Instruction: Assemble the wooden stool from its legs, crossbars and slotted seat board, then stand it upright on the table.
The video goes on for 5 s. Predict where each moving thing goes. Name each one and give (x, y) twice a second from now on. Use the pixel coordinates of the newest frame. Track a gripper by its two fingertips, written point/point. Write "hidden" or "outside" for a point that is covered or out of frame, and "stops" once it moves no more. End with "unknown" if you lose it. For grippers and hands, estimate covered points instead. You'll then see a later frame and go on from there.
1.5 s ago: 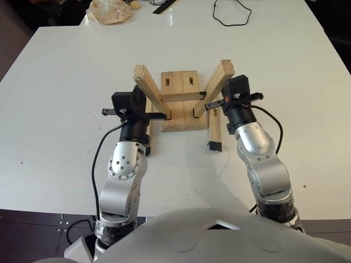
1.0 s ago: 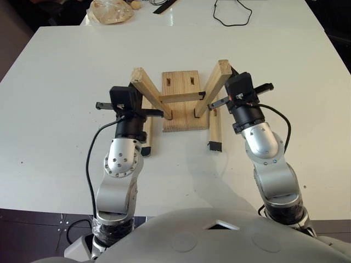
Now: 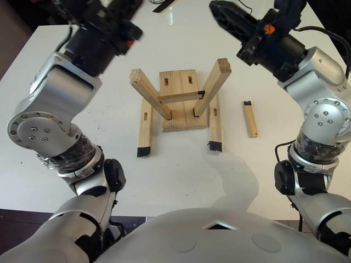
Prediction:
slotted wooden seat board: (183, 100) (184, 99) (184, 99) (185, 99) (185, 100) (185, 99) (183, 99) (178, 100) (177, 104) (189, 117) (199, 127)
wooden stool leg: (152, 96) (153, 96) (153, 95) (154, 95) (156, 96) (156, 95) (152, 93) (143, 92) (139, 91) (151, 86) (162, 82)
wooden stool leg: (211, 89) (211, 89) (212, 89) (212, 90) (213, 91) (213, 90) (210, 90) (202, 95) (190, 101) (173, 115) (160, 127)
short wooden crossbar: (182, 97) (182, 97) (182, 96) (183, 96) (184, 97) (185, 97) (181, 96) (173, 98) (165, 100) (165, 101) (165, 102)
wooden leg with black-taped end: (146, 123) (146, 123) (146, 123) (146, 123) (146, 123) (146, 123) (146, 123) (145, 123) (140, 121) (136, 121) (132, 120)
wooden leg with black-taped end: (215, 118) (215, 118) (215, 118) (215, 118) (215, 118) (215, 118) (215, 118) (215, 118) (218, 123) (233, 144) (245, 161)
short wooden crossbar with black tip: (251, 119) (251, 119) (251, 119) (251, 119) (251, 119) (251, 119) (251, 119) (251, 119) (253, 122) (267, 138) (278, 151)
left gripper: (141, 0)/(144, 0) (138, 0)/(141, 0) (134, 0)/(138, 0) (158, 22)/(160, 24) (157, 20)/(160, 21) (166, 21)/(168, 22) (127, 22)/(130, 22) (141, 116)/(142, 117) (156, 137)/(157, 139) (156, 139)/(157, 140) (159, 142)/(160, 144)
right gripper: (210, 5)/(211, 2) (215, 3)/(217, 1) (220, 0)/(224, 0) (198, 20)/(200, 16) (200, 21)/(202, 18) (197, 30)/(199, 26) (227, 21)/(230, 21) (201, 105)/(203, 101) (198, 97)/(199, 95) (216, 93)/(217, 91) (229, 92)/(230, 90)

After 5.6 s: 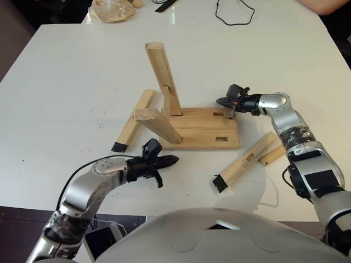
slotted wooden seat board: (200, 128) (193, 123) (185, 112) stops
wooden stool leg: (166, 82) (212, 66) (208, 58) stops
wooden stool leg: (159, 127) (163, 71) (160, 59) stops
short wooden crossbar: (167, 102) (188, 73) (184, 63) stops
wooden leg with black-taped end: (245, 161) (245, 161) (245, 161) (245, 161) (244, 160) (242, 155) (239, 144) (233, 127) stops
left gripper: (178, 157)/(179, 159) (168, 118)/(170, 120) (163, 107)/(165, 108) (135, 84)/(138, 85) (148, 72)/(151, 73) (168, 75)/(170, 76) (173, 80)/(175, 81) (173, 77)/(175, 78) (169, 84)/(171, 85) (169, 83)/(171, 84) (165, 88)/(167, 89)
right gripper: (216, 101)/(217, 100) (216, 123)/(216, 121) (207, 116)/(208, 114) (239, 105)/(241, 101) (263, 125)/(264, 119) (263, 136)/(264, 130) (251, 125)/(253, 120) (256, 113)/(259, 108) (303, 147)/(305, 142) (279, 137)/(282, 133) (288, 147)/(290, 142)

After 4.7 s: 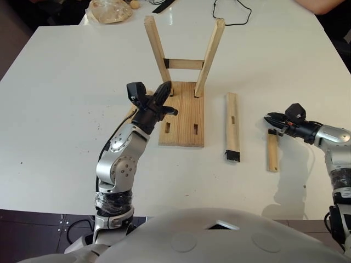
short wooden crossbar with black tip: (273, 150) (273, 150) (273, 150) (272, 121) (274, 119) (272, 118) (272, 118) (273, 121) (250, 88) (227, 55) (212, 44)
left gripper: (169, 81)/(172, 82) (162, 93)/(164, 94) (163, 90)/(165, 91) (166, 94)/(168, 95) (167, 98)/(169, 99) (167, 100)/(168, 101) (168, 101)/(170, 102) (155, 92)/(157, 94) (169, 57)/(172, 58) (184, 21)/(187, 22) (201, 0)/(205, 2)
right gripper: (264, 118)/(267, 114) (304, 167)/(306, 161) (272, 190)/(271, 181) (273, 145)/(275, 139) (271, 115)/(278, 107) (267, 124)/(278, 117) (266, 123)/(278, 115) (273, 129)/(281, 125) (254, 106)/(262, 99) (236, 83)/(242, 73) (222, 76)/(227, 64)

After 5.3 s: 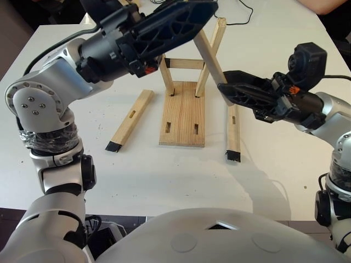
wooden leg with black-taped end: (131, 120) (131, 120) (131, 120) (131, 120) (137, 121) (150, 122) (150, 122) (150, 121) (147, 119) (144, 114) (147, 115)
short wooden crossbar with black tip: (208, 56) (203, 72) (197, 72) (121, 90) (110, 107) (138, 105) (143, 101) (143, 104) (139, 102) (133, 98) (138, 99)
left gripper: (212, 0)/(218, 5) (206, 28)/(208, 37) (196, 33)/(199, 42) (121, 71)/(126, 79) (114, 90)/(118, 97) (143, 87)/(146, 96) (149, 85)/(150, 95) (149, 89)/(151, 98) (145, 92)/(148, 102) (131, 94)/(136, 103) (102, 73)/(114, 78)
right gripper: (217, 86)/(223, 72) (213, 101)/(218, 87) (217, 94)/(217, 80) (211, 95)/(218, 82) (208, 92)/(216, 81) (208, 87)/(216, 77) (208, 85)/(216, 75) (208, 85)/(216, 75) (207, 85)/(215, 76) (207, 86)/(216, 79) (210, 88)/(219, 82)

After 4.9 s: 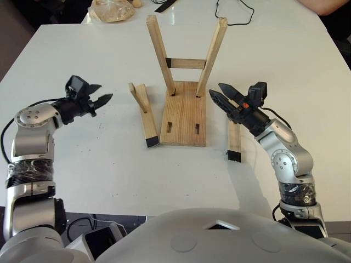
wooden leg with black-taped end: (147, 115) (146, 115) (146, 115) (146, 115) (146, 115) (146, 115) (145, 115) (136, 105) (104, 51) (129, 15) (230, 47)
short wooden crossbar with black tip: (138, 99) (138, 99) (138, 99) (136, 99) (136, 99) (136, 99) (136, 99) (124, 88) (81, 43) hidden (161, 22)
left gripper: (101, 85)/(113, 94) (103, 21)/(119, 13) (112, 43)/(128, 37) (97, 48)/(114, 42) (92, 69)/(108, 64) (131, 121)/(144, 117) (136, 124)/(147, 121) (132, 116)/(143, 114) (103, 61)/(114, 59) (113, 13)/(125, 16) (175, 76)/(184, 99)
right gripper: (209, 90)/(218, 84) (214, 82)/(224, 76) (214, 80)/(224, 75) (214, 80)/(225, 76) (214, 87)/(224, 83) (213, 93)/(223, 90) (212, 96)/(222, 92) (214, 89)/(225, 86) (221, 43)/(236, 41) (194, 10)/(207, 5) (205, 56)/(203, 31)

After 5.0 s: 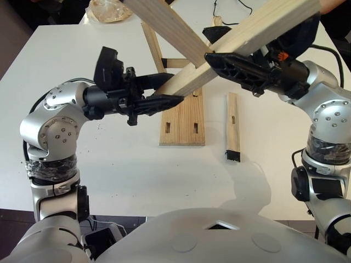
slotted wooden seat board: (183, 113) (183, 113) (183, 113) (183, 113) (183, 113) (188, 111) (189, 107) stops
wooden stool leg: (207, 59) (207, 59) (207, 59) (207, 59) (208, 59) (214, 57) (217, 54) stops
wooden stool leg: (159, 58) (159, 58) (159, 58) (159, 58) (159, 58) (166, 56) (170, 52) stops
short wooden crossbar: (182, 64) (182, 64) (182, 64) (182, 63) (183, 63) (189, 62) (193, 57) stops
wooden leg with black-taped end: (230, 47) (225, 54) (221, 57) (220, 71) (224, 100) (225, 107) (222, 104) (221, 102) stops
wooden leg with black-taped end: (233, 127) (233, 127) (233, 127) (233, 127) (233, 127) (233, 127) (233, 127) (233, 126) (236, 125) (242, 122) (242, 123)
short wooden crossbar with black tip: (161, 22) (157, 31) (162, 36) (175, 55) (186, 97) (191, 107) (190, 104) (189, 102) stops
left gripper: (175, 76)/(184, 99) (175, 81)/(183, 103) (170, 83)/(178, 103) (144, 83)/(151, 95) (98, 80)/(103, 79) (85, 82)/(88, 78) (94, 82)/(98, 79) (98, 88)/(101, 85) (95, 96)/(98, 93) (95, 100)/(98, 96) (94, 105)/(97, 101)
right gripper: (205, 56)/(203, 31) (203, 58)/(202, 38) (203, 58)/(204, 41) (203, 73)/(207, 58) (209, 107)/(210, 90) (210, 114)/(211, 98) (210, 119)/(213, 103) (215, 129)/(220, 113) (226, 134)/(232, 118) (242, 121)/(252, 109) (249, 123)/(261, 114)

